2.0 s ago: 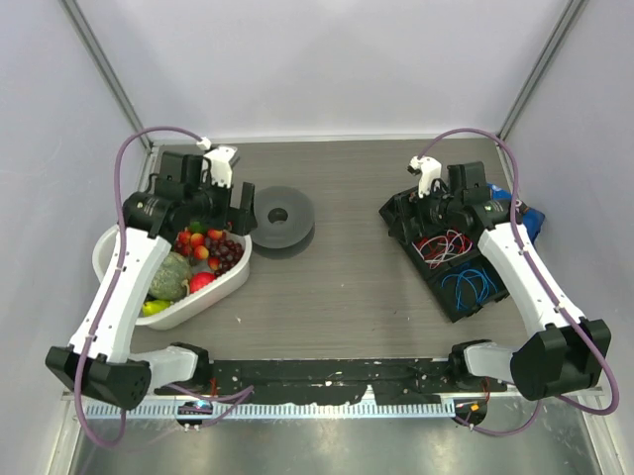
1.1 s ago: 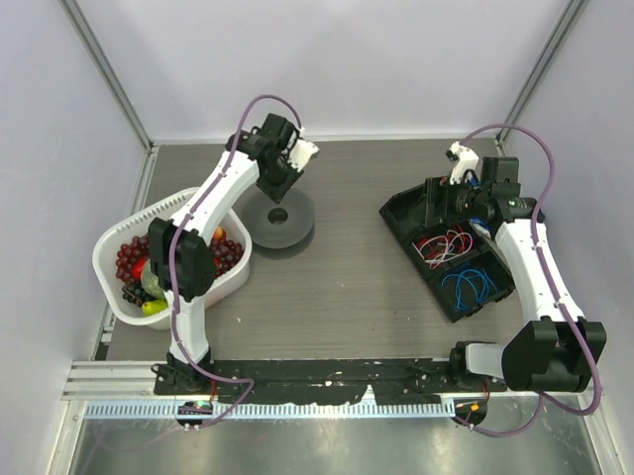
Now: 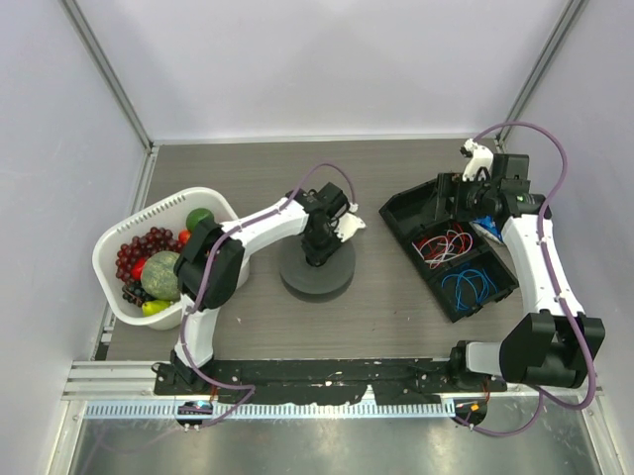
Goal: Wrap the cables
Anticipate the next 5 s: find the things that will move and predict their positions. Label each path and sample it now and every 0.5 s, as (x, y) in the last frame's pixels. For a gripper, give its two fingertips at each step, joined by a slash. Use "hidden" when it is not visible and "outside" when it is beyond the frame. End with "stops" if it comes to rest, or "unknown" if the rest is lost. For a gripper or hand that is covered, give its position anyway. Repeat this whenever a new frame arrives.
thin blue cable: (469, 288) (469, 288) (469, 288) (469, 288) (466, 275) (444, 195) (421, 115) (362, 107) (344, 114) (325, 99) (323, 108)
robot's left gripper: (319, 266)/(319, 267) (323, 214)/(336, 229) (296, 195)/(319, 220) (289, 204)/(316, 224) (283, 198)/(313, 219) (272, 193)/(304, 208) (256, 181)/(287, 186) (265, 177)/(291, 189) (276, 207)/(293, 228) (281, 207)/(298, 234) (299, 199)/(306, 233)
robot's right gripper: (425, 211)/(452, 210) (434, 216)/(463, 210) (460, 273)/(485, 257) (461, 294)/(478, 282) (470, 272)/(470, 272) (466, 159)/(466, 158) (453, 31)/(453, 31) (385, 25)/(385, 25) (351, 23)/(351, 23) (340, 22)/(340, 22) (333, 32)/(333, 32)

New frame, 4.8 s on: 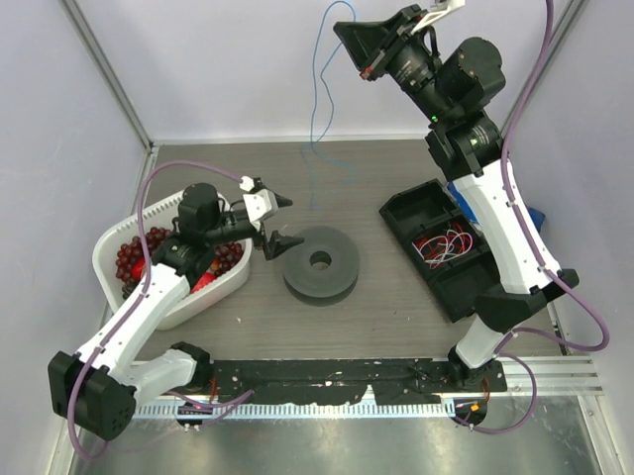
thin blue cable: (325, 104) (320, 114) (312, 122) (310, 127) (310, 129) (309, 130) (311, 133) (313, 140) (315, 147) (316, 175) (313, 189)
robot's left gripper: (292, 204)/(303, 239) (311, 211)/(314, 242) (314, 215)/(316, 238) (321, 204)/(322, 224) (319, 216)/(319, 231) (320, 215)/(320, 226) (325, 214)/(325, 225) (329, 219)/(329, 219) (332, 227)/(332, 228) (322, 200)/(322, 200) (305, 147)/(305, 147)
robot's right gripper: (336, 26)/(336, 26) (326, 39)/(326, 39) (313, 55)/(313, 55) (311, 70)/(311, 70) (310, 72)/(310, 72) (306, 74)/(306, 74) (306, 74)/(306, 74) (306, 74)/(306, 74) (327, 95)/(328, 95) (334, 144)/(354, 142) (335, 164)/(348, 146)

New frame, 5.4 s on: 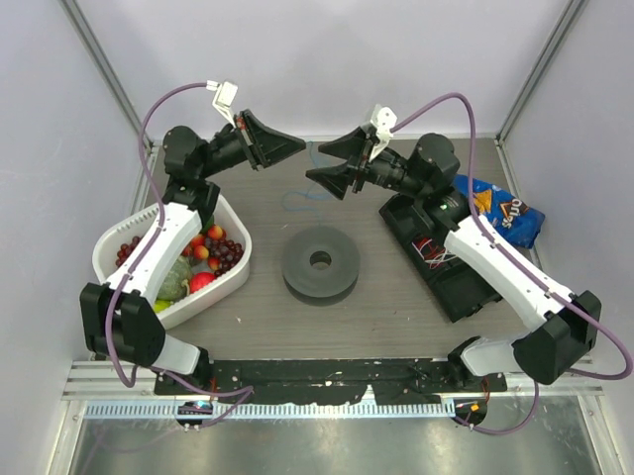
robot's left gripper: (305, 143)/(305, 143) (299, 149)/(299, 149) (283, 143)/(288, 148) (277, 172)/(285, 192) (297, 194)/(302, 206) (302, 194)/(303, 195) (305, 174)/(305, 174) (302, 163)/(303, 163) (306, 161)/(306, 161) (307, 160)/(307, 160) (303, 156)/(304, 156)
robot's right gripper: (308, 171)/(320, 147) (302, 157)/(307, 148) (307, 160)/(307, 160) (318, 180)/(318, 180) (313, 186)/(313, 186) (312, 191)/(312, 191) (304, 196)/(307, 189) (310, 192)/(326, 164) (297, 187)/(311, 159) (298, 175)/(304, 163) (300, 173)/(307, 158)

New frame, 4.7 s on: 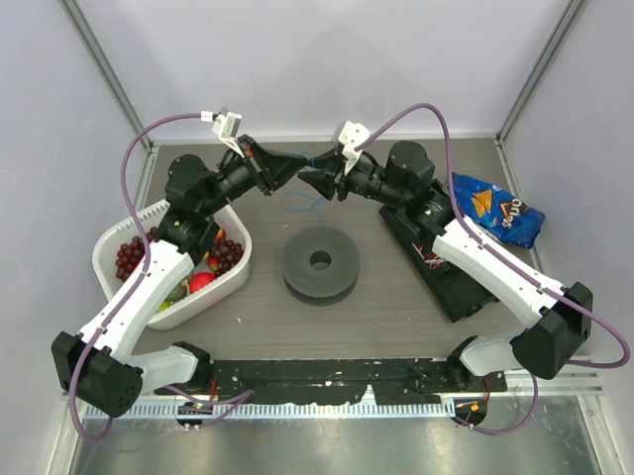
dark grey spool: (320, 264) (320, 264) (320, 264) (320, 264) (320, 264) (320, 264) (320, 264) (320, 264) (322, 262) (303, 271) (312, 271)
thin blue cable: (309, 187) (308, 187) (308, 187) (309, 188) (311, 188) (330, 191) (347, 198) (353, 204) (353, 205) (351, 207) (342, 209)
robot's left gripper: (305, 158)/(306, 158) (302, 155)/(302, 155) (304, 155)/(305, 155) (305, 157)/(306, 157) (299, 157)/(308, 160) (282, 165)/(307, 178) (283, 218)/(305, 229) (301, 238)/(310, 245) (313, 240)/(314, 241) (302, 256)/(303, 257) (316, 270)/(316, 277)
robot's right gripper: (299, 174)/(305, 162) (300, 170)/(308, 157) (301, 169)/(308, 157) (304, 165)/(305, 163) (309, 165)/(309, 165) (348, 157)/(348, 157) (388, 169)/(388, 169) (391, 177)/(391, 177) (390, 176)/(390, 176) (384, 186)/(384, 186) (376, 215)/(376, 215)

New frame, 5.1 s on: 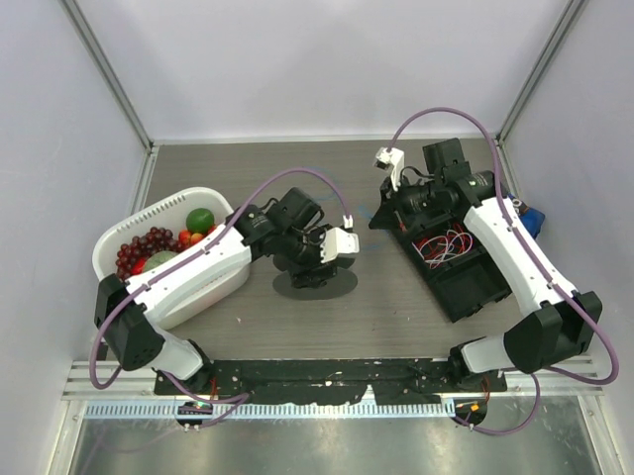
dark grey spool: (315, 270) (324, 269) (332, 269) (339, 269) (340, 268) (340, 268) (339, 267) (338, 267) (335, 265) (326, 266) (317, 207)
thin blue cable: (339, 210) (327, 215) (325, 215) (326, 214) (325, 214) (325, 214) (324, 214) (324, 214) (323, 214) (324, 214) (316, 197)
robot's left gripper: (318, 262)/(319, 286) (290, 207)/(305, 240) (300, 225)/(306, 256) (315, 224)/(317, 255) (327, 235)/(328, 262) (333, 242)/(334, 262) (333, 245)/(334, 259) (333, 247)/(333, 249) (331, 246)/(331, 246) (323, 248)/(323, 249) (307, 187)/(307, 188)
robot's right gripper: (371, 225)/(371, 225) (359, 254)/(359, 254) (352, 253)/(352, 253) (348, 255)/(348, 255) (348, 256)/(348, 256) (344, 254)/(344, 254) (342, 253)/(342, 253) (341, 254)/(341, 254) (342, 253)/(348, 243) (365, 230)/(383, 206) (375, 221)/(398, 193)

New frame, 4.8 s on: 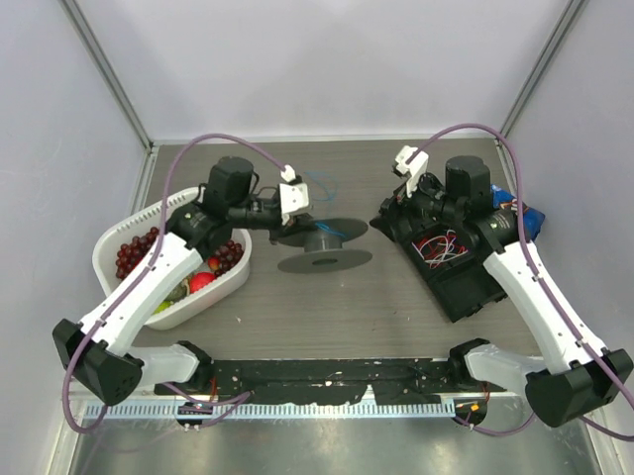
dark grey spool: (323, 245) (310, 162) (316, 133) (322, 106) (325, 99) (307, 90) (299, 133) (305, 193) (309, 195) (309, 154) (290, 71)
thin blue cable: (321, 207) (311, 185) (311, 183) (310, 181) (311, 178) (309, 174) (315, 205) (328, 224) (338, 216) (338, 205) (303, 163)
robot's left gripper: (317, 225)/(317, 226) (291, 135)/(292, 136) (283, 96)/(284, 96) (284, 83)/(285, 84) (284, 76)/(285, 76) (278, 72)/(279, 72) (262, 105)/(263, 105) (294, 175)/(294, 175) (303, 194)/(303, 194) (279, 131)/(279, 131) (244, 41)/(244, 41)
robot's right gripper: (372, 221)/(394, 193) (378, 221)/(403, 193) (359, 223)/(380, 196) (331, 222)/(349, 196) (326, 198)/(338, 184) (331, 199)/(331, 198) (336, 207)/(336, 207) (354, 186)/(354, 186) (384, 155)/(385, 154) (369, 171)/(370, 171) (351, 191)/(363, 177)

